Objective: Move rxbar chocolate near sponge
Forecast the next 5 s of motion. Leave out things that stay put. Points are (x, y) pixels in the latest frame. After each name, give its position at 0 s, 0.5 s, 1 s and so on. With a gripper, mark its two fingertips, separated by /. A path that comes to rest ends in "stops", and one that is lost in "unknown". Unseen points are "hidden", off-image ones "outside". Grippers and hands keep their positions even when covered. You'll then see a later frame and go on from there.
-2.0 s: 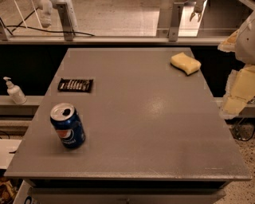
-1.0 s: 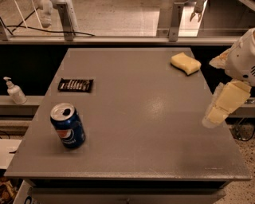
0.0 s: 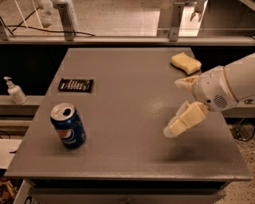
robot gripper: (167, 134)/(176, 82) (163, 132)/(173, 80) (165, 133)/(175, 82) (143, 123)/(160, 77) (117, 110)/(139, 70) (102, 107)/(126, 69) (95, 112)/(120, 73) (86, 112)/(113, 73) (76, 106)/(106, 68) (68, 101)/(99, 64) (63, 98)/(94, 61)

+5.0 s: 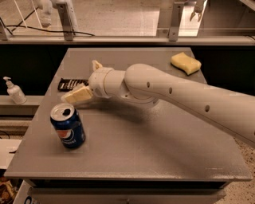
black rxbar chocolate bar: (76, 85) (76, 85) (74, 85) (72, 86) (77, 83) (83, 82) (94, 80) (114, 81) (135, 81) (148, 81) (154, 80)
robot gripper: (63, 98)/(94, 61) (66, 100)/(97, 64) (69, 96)/(93, 69) (73, 90)/(86, 76) (80, 84)/(83, 80) (86, 80)/(88, 78) (96, 77)/(98, 75) (117, 77)/(119, 75) (138, 78)/(140, 76) (152, 78)/(154, 76) (158, 78)/(160, 76)

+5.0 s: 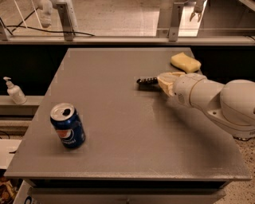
black rxbar chocolate bar: (154, 80) (159, 77) (173, 72) (185, 70) (189, 71) (191, 71) (190, 71) (189, 78) stops
robot gripper: (158, 78)/(160, 76) (163, 74)/(165, 72) (176, 69)/(178, 67) (188, 66)/(191, 64) (193, 67)/(196, 65) (194, 67)/(197, 65) (193, 68)/(196, 66) (183, 74)/(206, 60) (179, 78)/(216, 56) (178, 81)/(225, 55) (180, 85)/(224, 57)

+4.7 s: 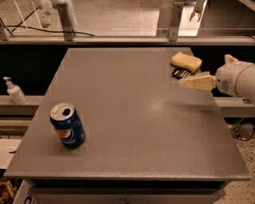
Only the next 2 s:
robot gripper: (180, 82)/(226, 56) (180, 86)/(223, 58) (184, 89)/(224, 60) (192, 93)/(232, 62) (205, 97)/(247, 65)

